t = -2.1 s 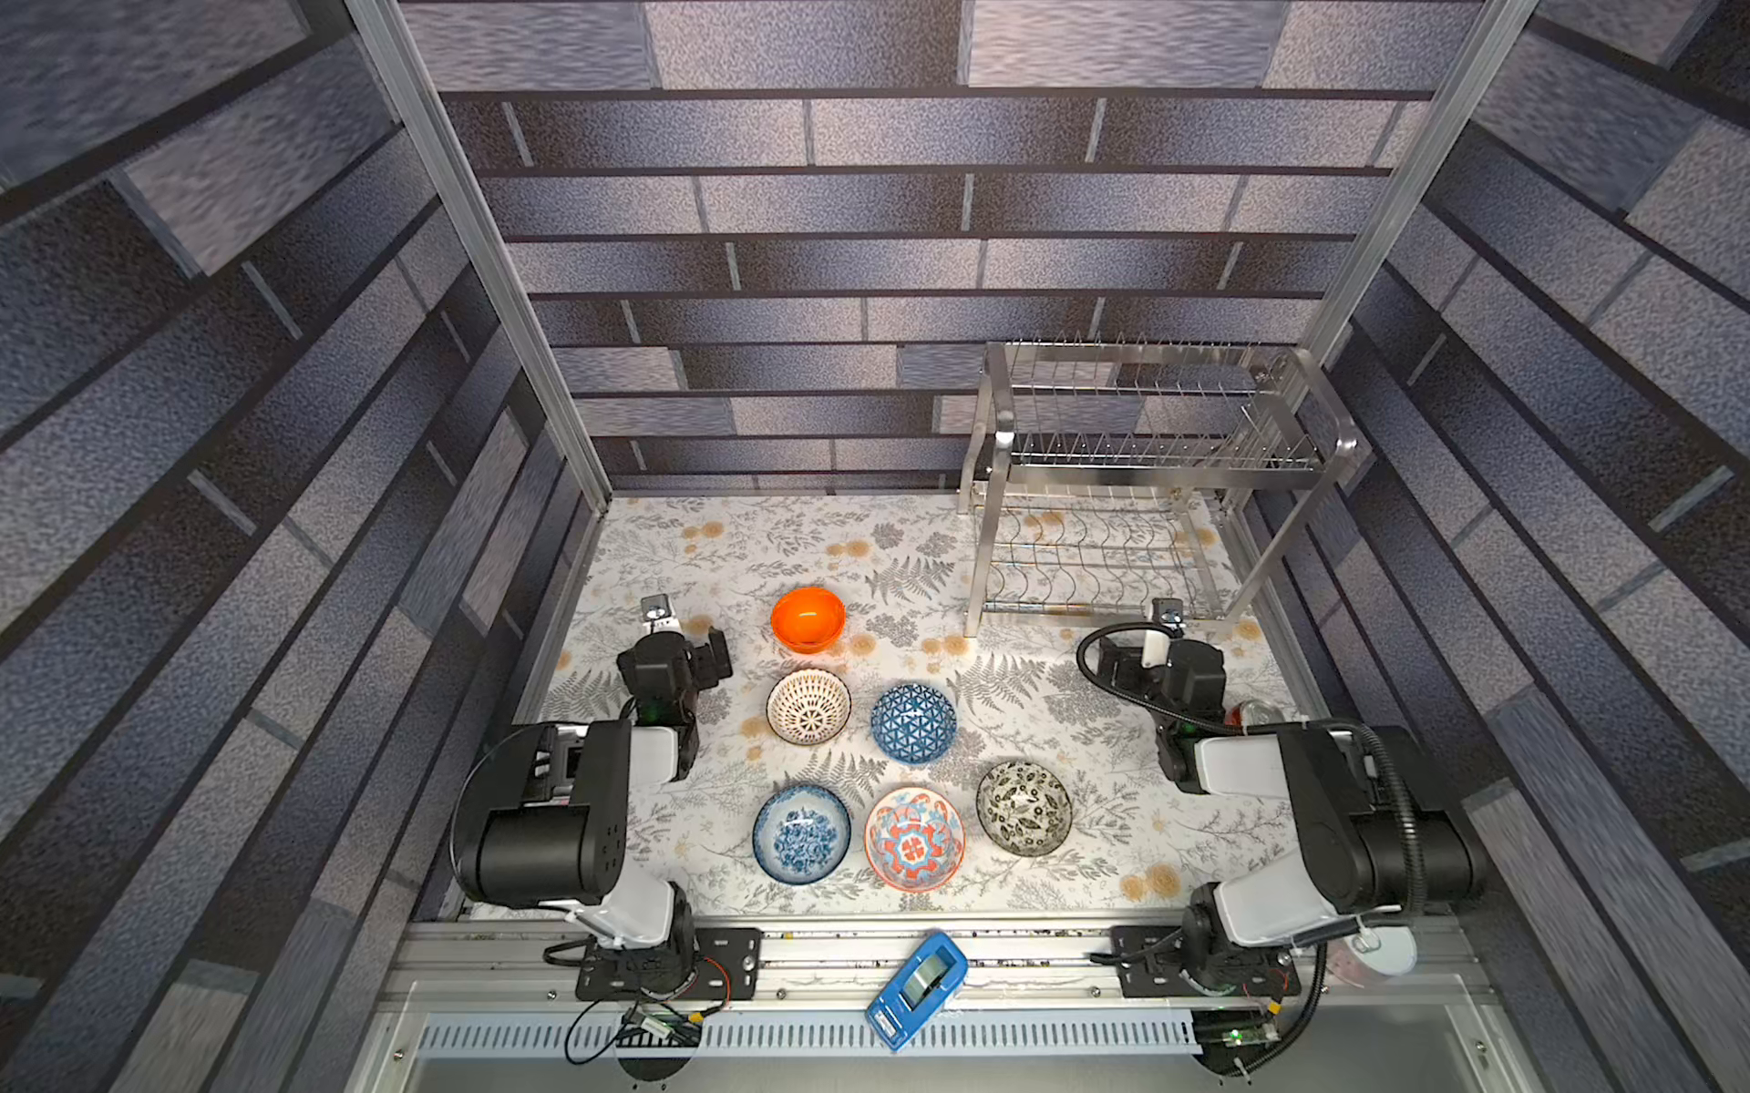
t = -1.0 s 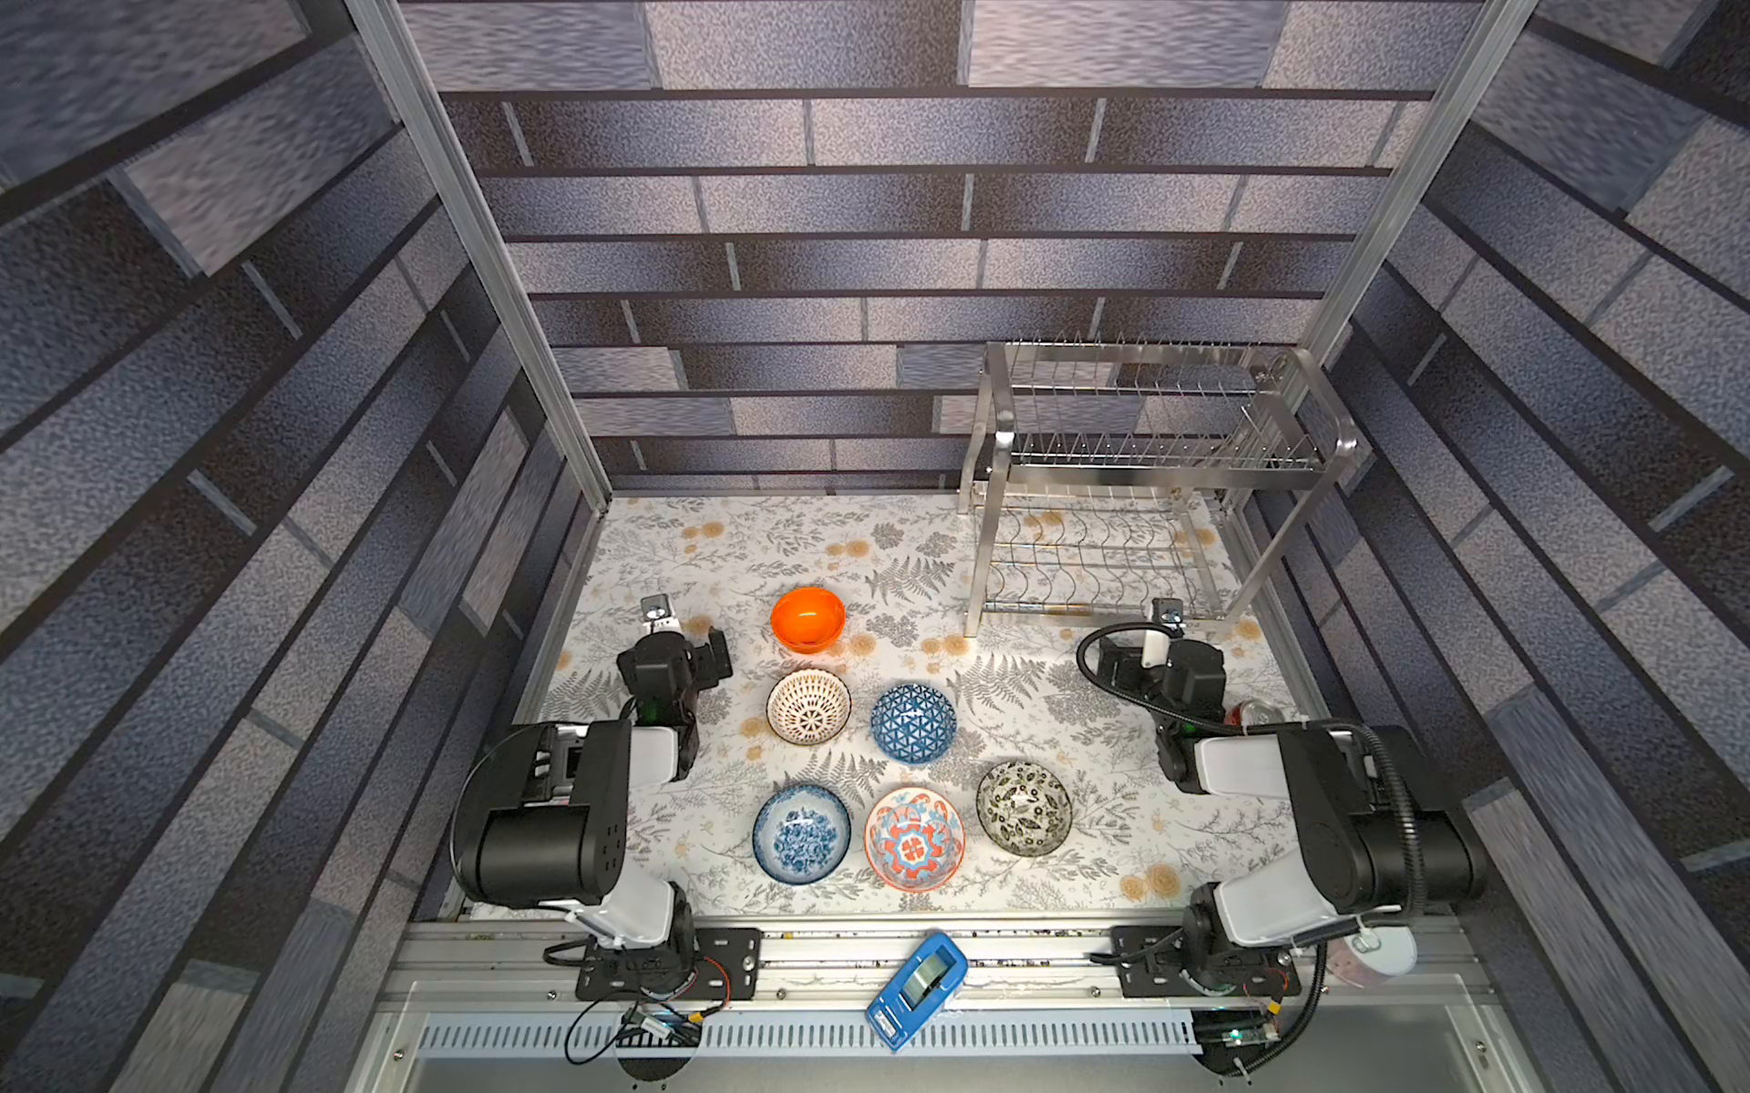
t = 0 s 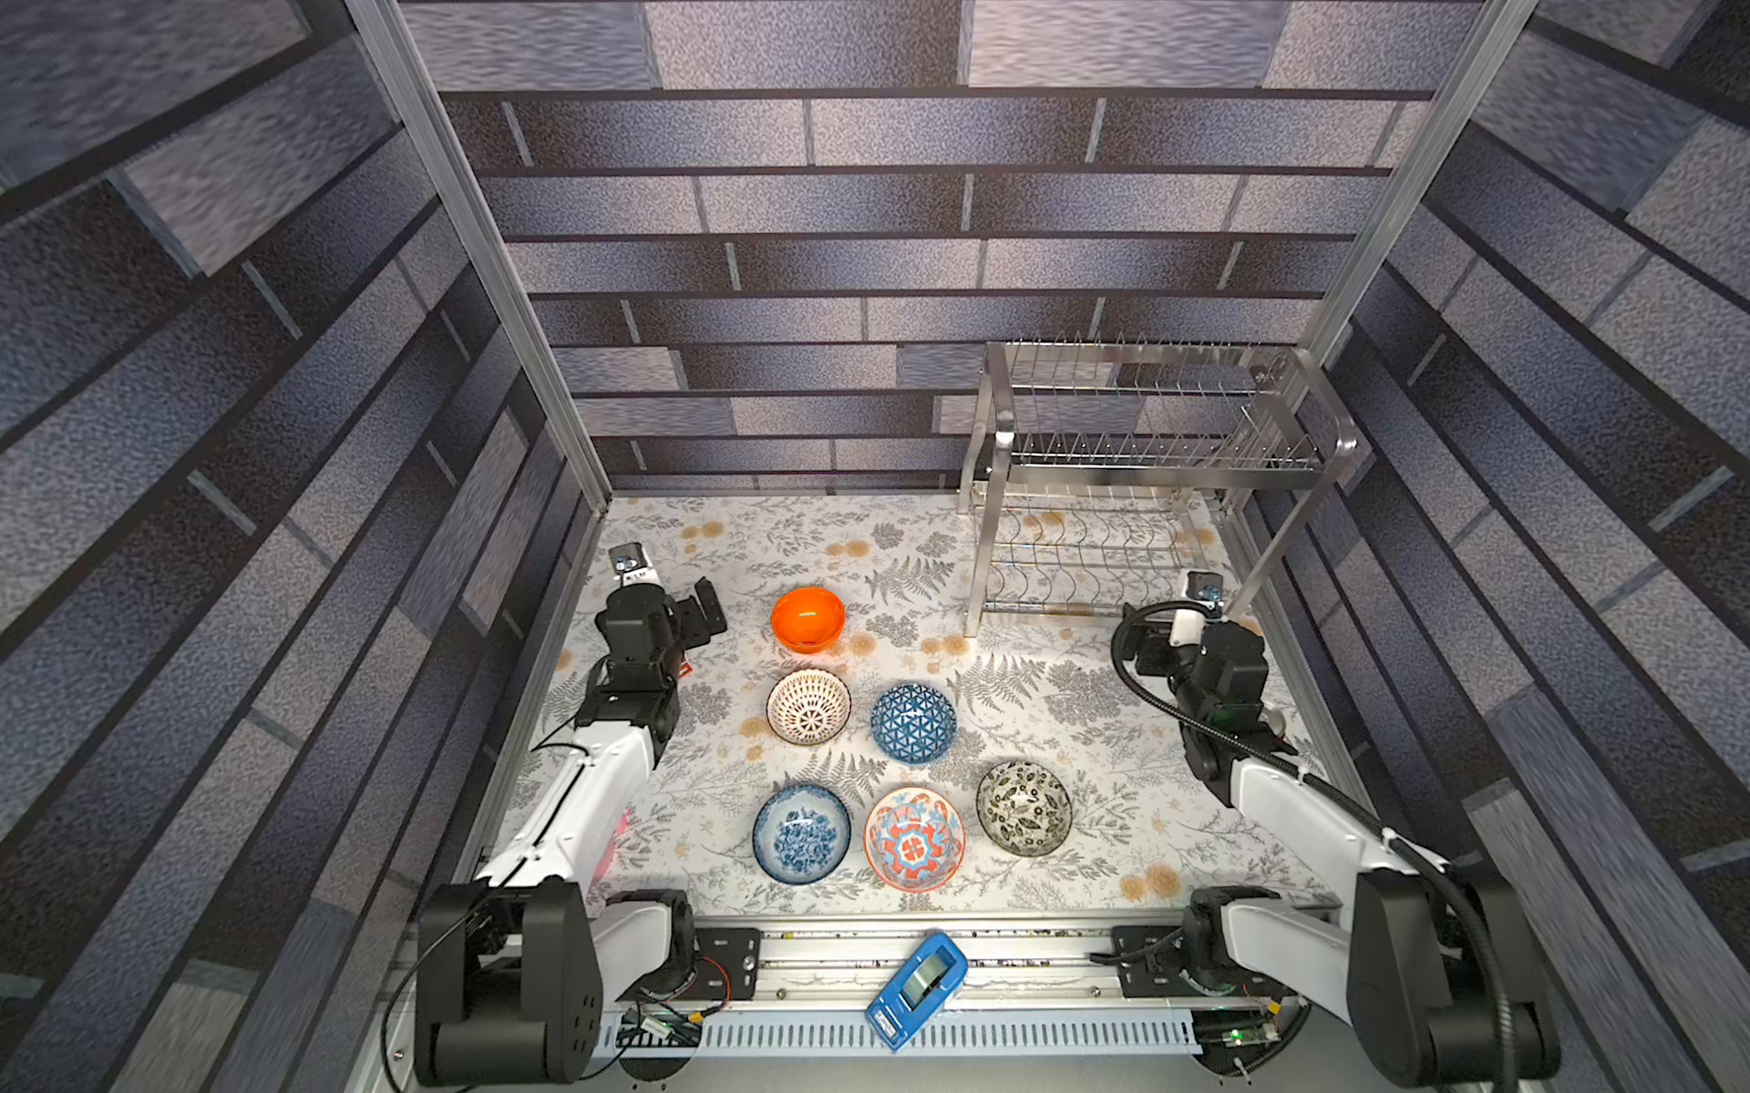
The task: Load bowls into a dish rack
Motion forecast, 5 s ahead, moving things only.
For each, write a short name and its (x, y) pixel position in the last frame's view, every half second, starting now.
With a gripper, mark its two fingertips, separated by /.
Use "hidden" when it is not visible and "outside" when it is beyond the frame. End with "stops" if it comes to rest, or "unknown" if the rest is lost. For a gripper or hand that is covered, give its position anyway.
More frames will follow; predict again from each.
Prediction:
orange bowl: (807, 618) (807, 618) (807, 618) (807, 618) (807, 618) (807, 618) (807, 618) (809, 615) (847, 616) (894, 634) (954, 685)
robot's left gripper: (636, 603)/(705, 584) (698, 627)/(756, 605) (729, 651)/(783, 629) (752, 636)/(794, 621) (759, 627)/(790, 617) (766, 625)/(785, 619) (770, 627)/(781, 623) (774, 624)/(778, 623) (790, 612)/(794, 611) (859, 631)/(864, 632) (911, 670)/(916, 671)
robot's right gripper: (1125, 608)/(1191, 611) (1102, 603)/(1171, 601) (1048, 626)/(1109, 622) (986, 665)/(1042, 663) (966, 665)/(1021, 663) (958, 670)/(1012, 669) (955, 673)/(1009, 671) (952, 673)/(1006, 672) (952, 662)/(1006, 660) (978, 643)/(1034, 639) (1009, 679)/(1053, 675)

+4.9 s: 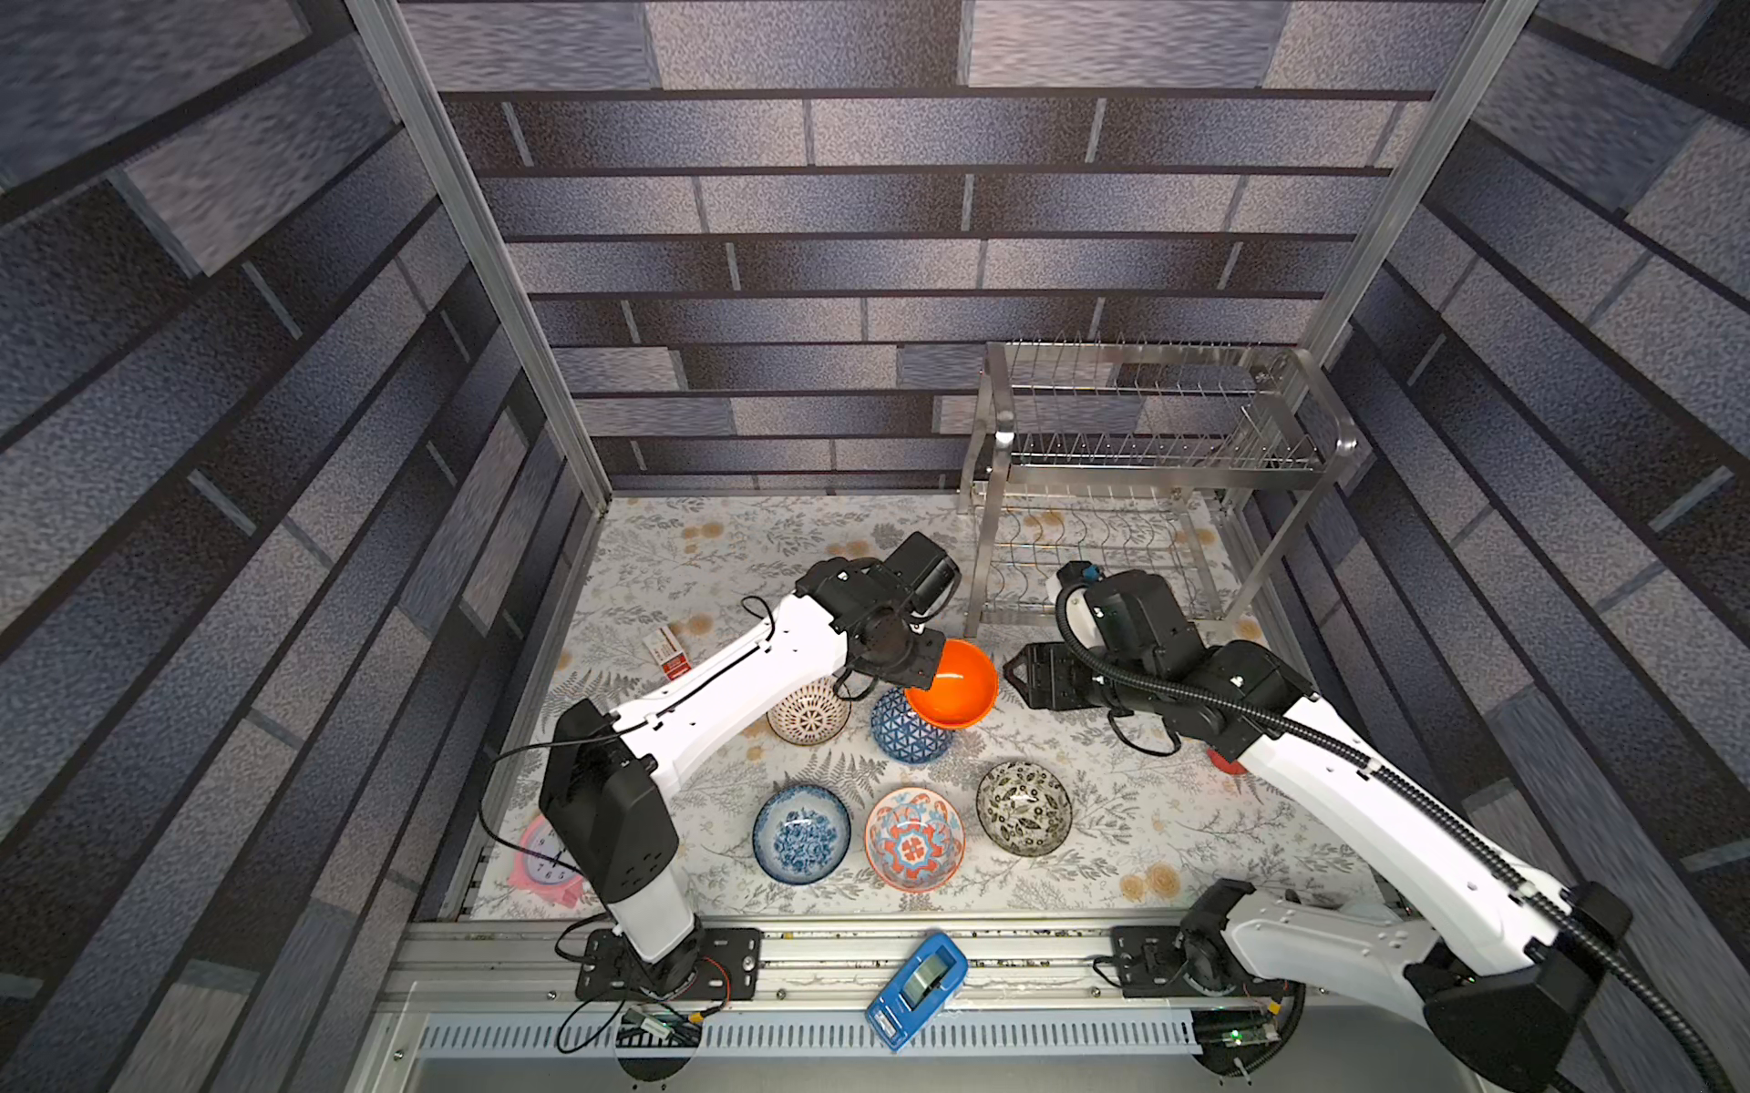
orange bowl: (951, 683) (966, 694) (973, 696) (982, 702) (984, 700) (984, 701) (985, 701) (987, 700) (991, 698) (1000, 690) (1019, 668)
robot's left gripper: (907, 666)/(912, 668) (925, 678)/(930, 679) (930, 679)/(935, 680) (942, 685)/(946, 686) (945, 684)/(950, 686) (946, 685)/(951, 687) (946, 684)/(951, 686) (943, 679)/(979, 689) (938, 672)/(1002, 690) (908, 652)/(979, 668) (839, 646)/(909, 649)
robot's right gripper: (1005, 671)/(1051, 667) (1008, 697)/(1042, 696) (1011, 697)/(1034, 697) (1015, 694)/(1028, 695) (1016, 695)/(1029, 695) (1020, 694)/(1027, 694) (1021, 697)/(1025, 697) (1021, 694)/(1025, 694) (1026, 698)/(1031, 699) (1035, 690)/(1039, 691) (1066, 658)/(1070, 657)

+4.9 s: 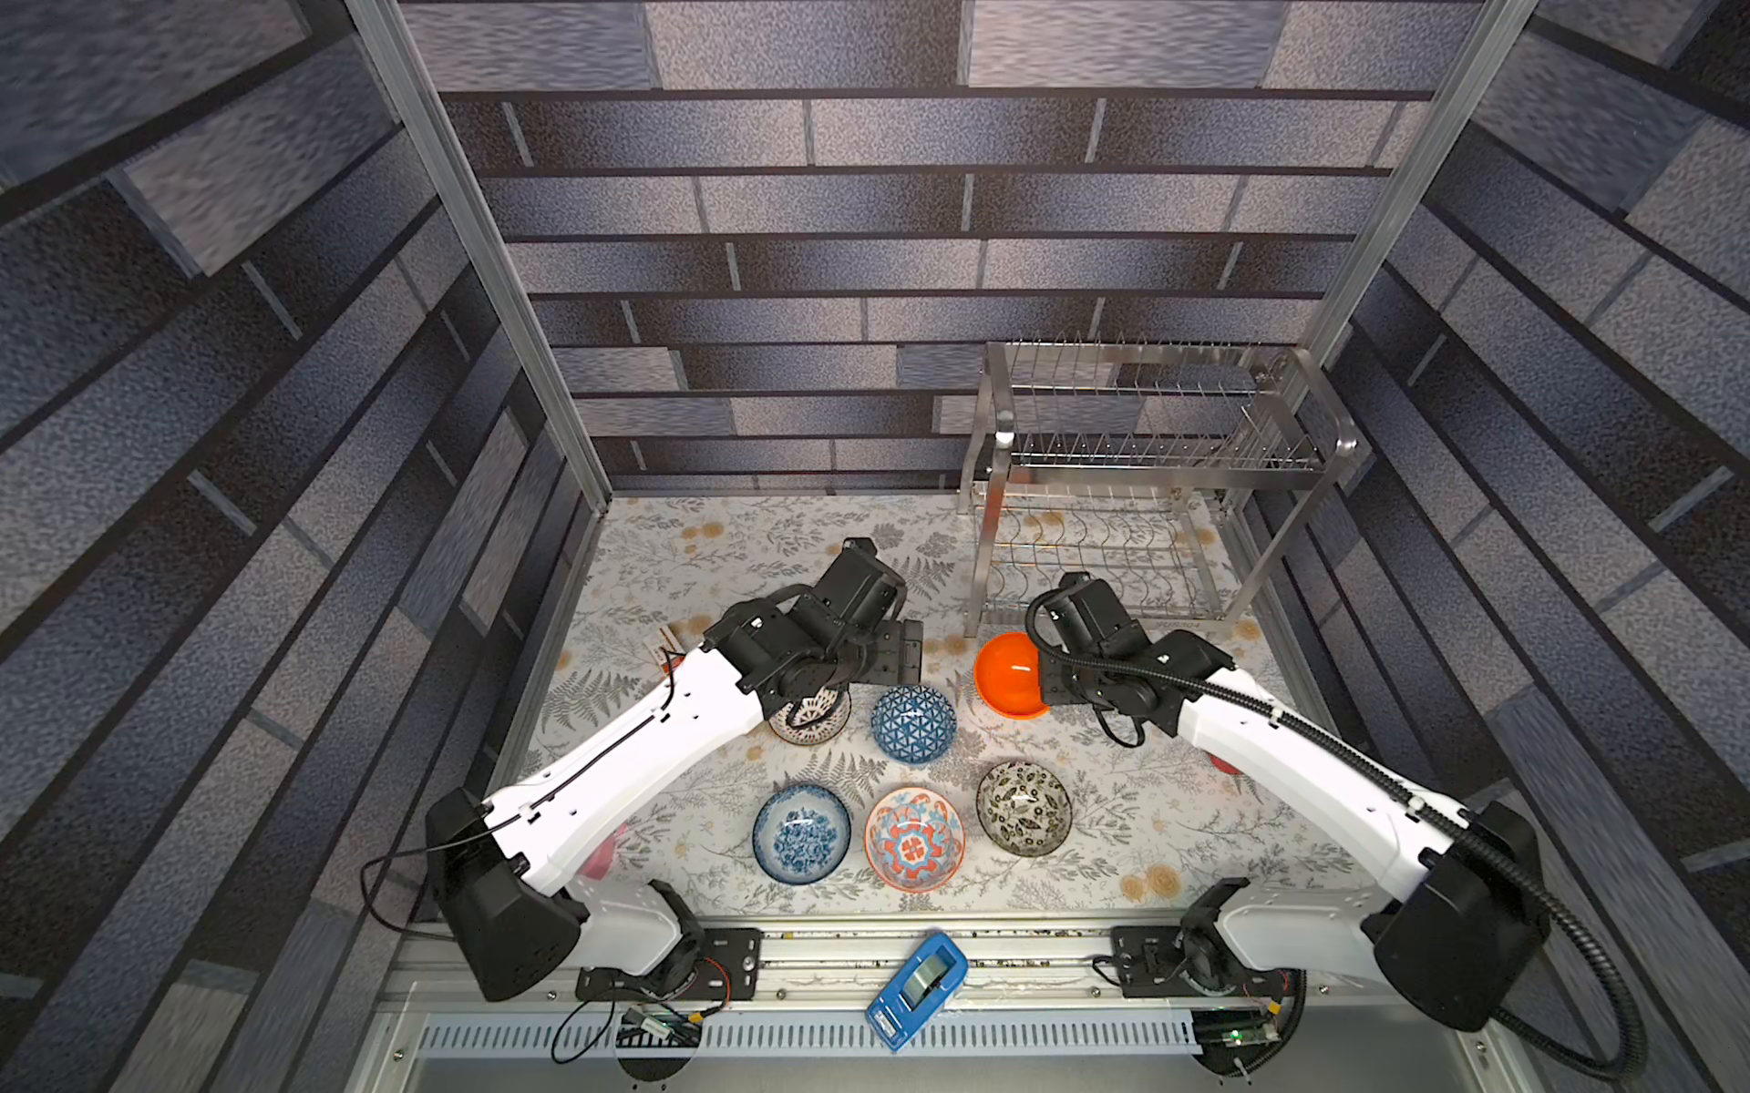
orange bowl: (1014, 675) (1037, 641) (1060, 607) hidden hidden (1121, 552) (1128, 536) (1138, 524) (1153, 516) stops
robot's left gripper: (848, 646)/(919, 650) (797, 643)/(865, 637) (779, 646)/(846, 636) (766, 647)/(833, 634) (754, 654)/(819, 639) (747, 656)/(806, 640) (734, 655)/(788, 637) stops
robot's right gripper: (1057, 668)/(1061, 668) (1097, 626)/(1102, 625) (1110, 591)/(1114, 590) (1123, 560)/(1127, 559) (1135, 553)/(1138, 551) (1137, 532)/(1140, 531) (1145, 517)/(1147, 515) (1152, 500)/(1155, 498) stops

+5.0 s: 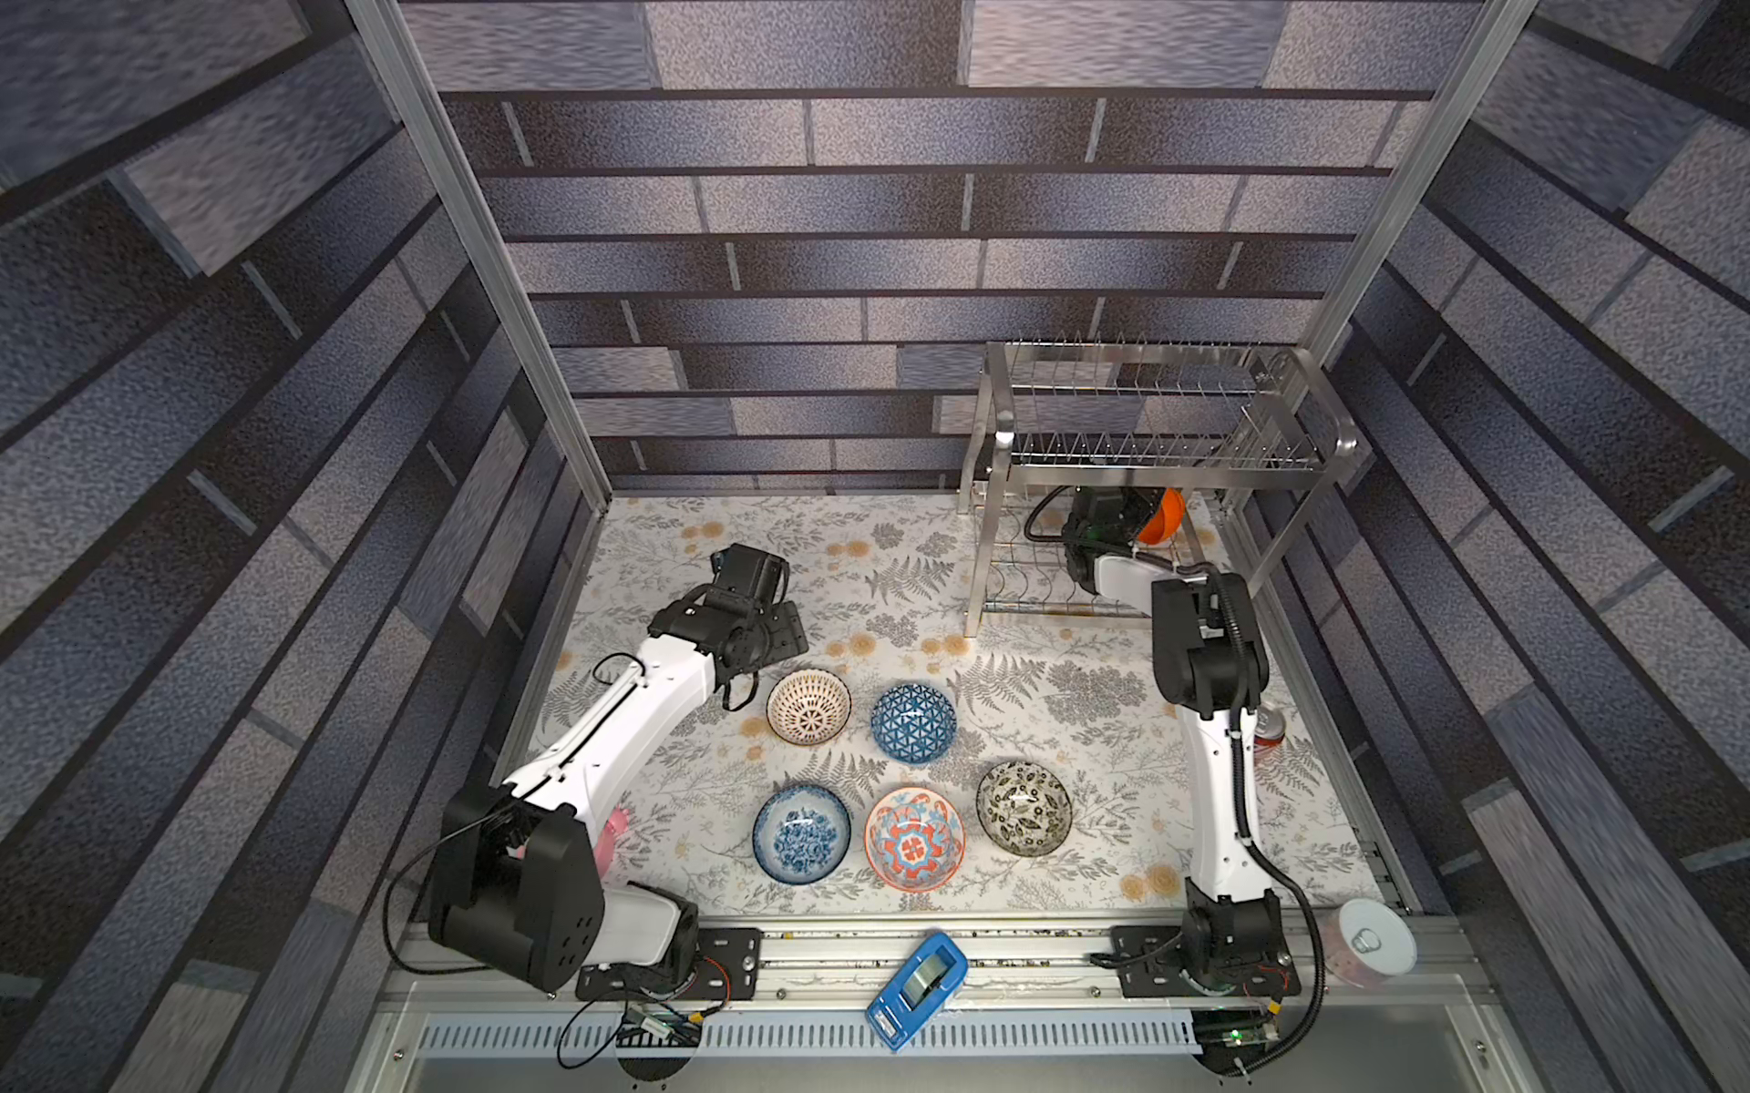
robot's left gripper: (739, 652)/(792, 633) (740, 652)/(795, 633) (739, 654)/(796, 635) (738, 656)/(795, 636) (737, 656)/(796, 636) (737, 656)/(796, 636) (730, 663)/(791, 642) (721, 665)/(783, 642) (718, 669)/(780, 645) (714, 677)/(776, 653) (717, 689)/(779, 665)
robot's right gripper: (1159, 489)/(1161, 486) (1155, 490)/(1156, 488) (1154, 489)/(1156, 487) (1150, 493)/(1153, 489) (1145, 497)/(1152, 489) (1135, 506)/(1152, 484) (1110, 515)/(1137, 476) (1107, 516)/(1140, 477) (1114, 545)/(1154, 508) (1114, 559)/(1163, 528) (1115, 575)/(1176, 551)

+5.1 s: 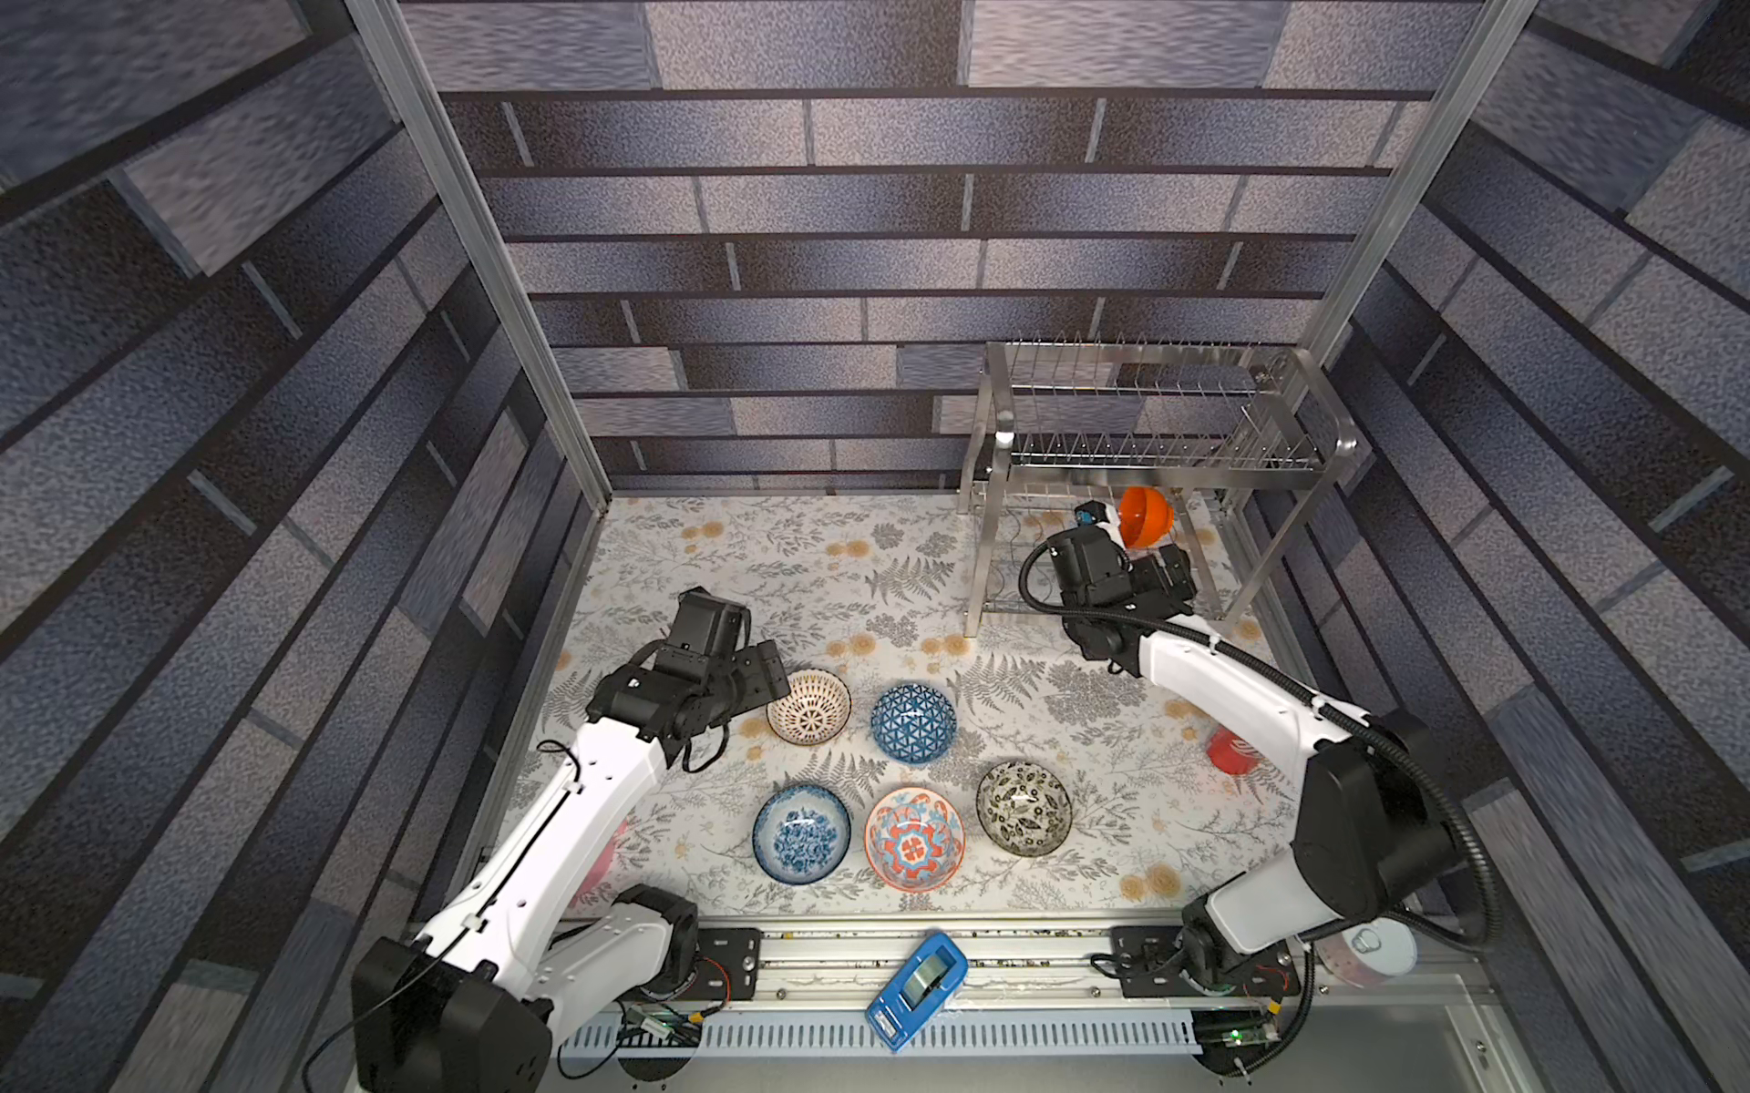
white bowl with brown pattern: (807, 705) (807, 705) (807, 705) (807, 705) (807, 705) (807, 705) (807, 705) (812, 702) (810, 705) (814, 699) (849, 686)
robot's left gripper: (718, 693)/(780, 669) (725, 705)/(780, 682) (735, 718)/(786, 697) (750, 722)/(785, 710) (763, 715)/(780, 709) (767, 716)/(777, 713) (769, 717)/(777, 715) (773, 714)/(777, 712) (769, 716)/(773, 715) (771, 708)/(775, 707) (806, 690)/(810, 689)
robot's right gripper: (1117, 577)/(1182, 556) (1106, 638)/(1185, 628) (1043, 687)/(1113, 691) (1007, 684)/(1065, 699) (990, 685)/(1045, 700) (989, 680)/(1043, 695) (988, 679)/(1040, 693) (988, 679)/(1040, 694) (986, 681)/(1037, 695) (977, 683)/(1027, 696) (958, 675)/(1005, 682)

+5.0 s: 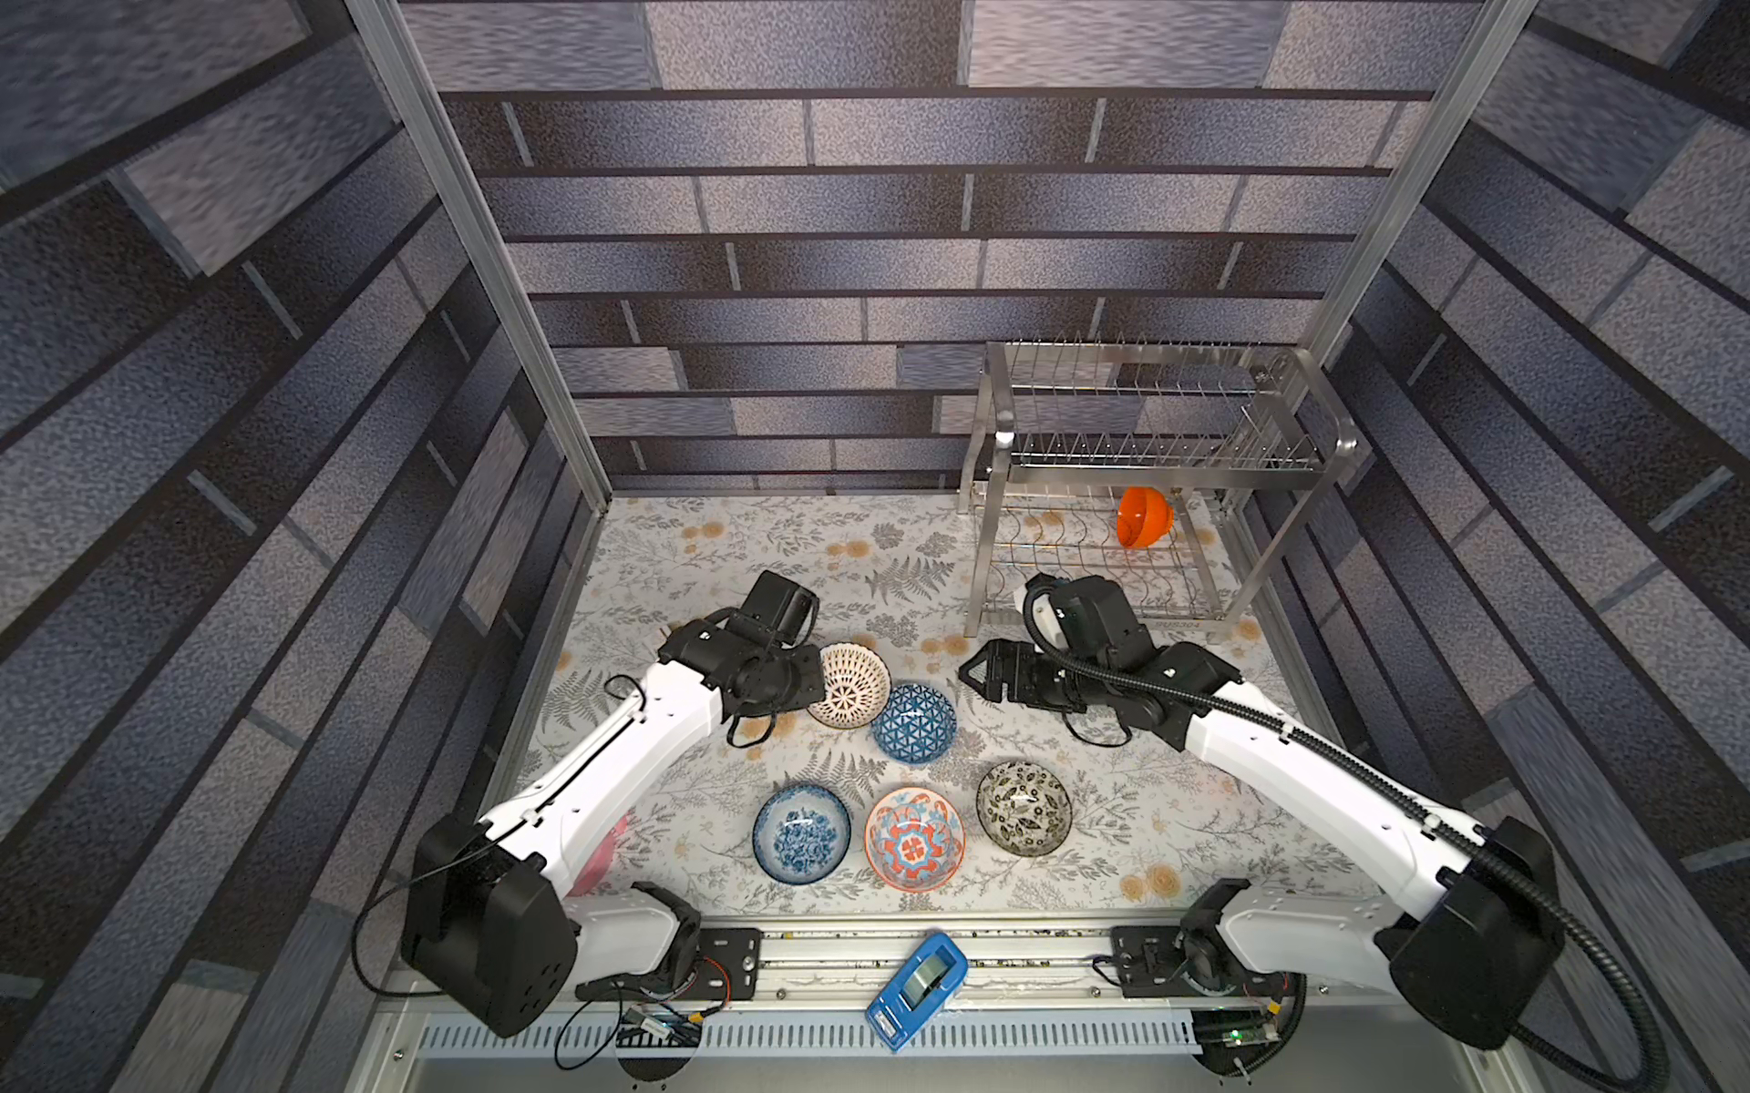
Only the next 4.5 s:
white bowl with brown pattern: (845, 686) (900, 690) (939, 696) stops
robot's left gripper: (803, 690)/(808, 689) (858, 687)/(862, 687) (897, 690)/(902, 690) stops

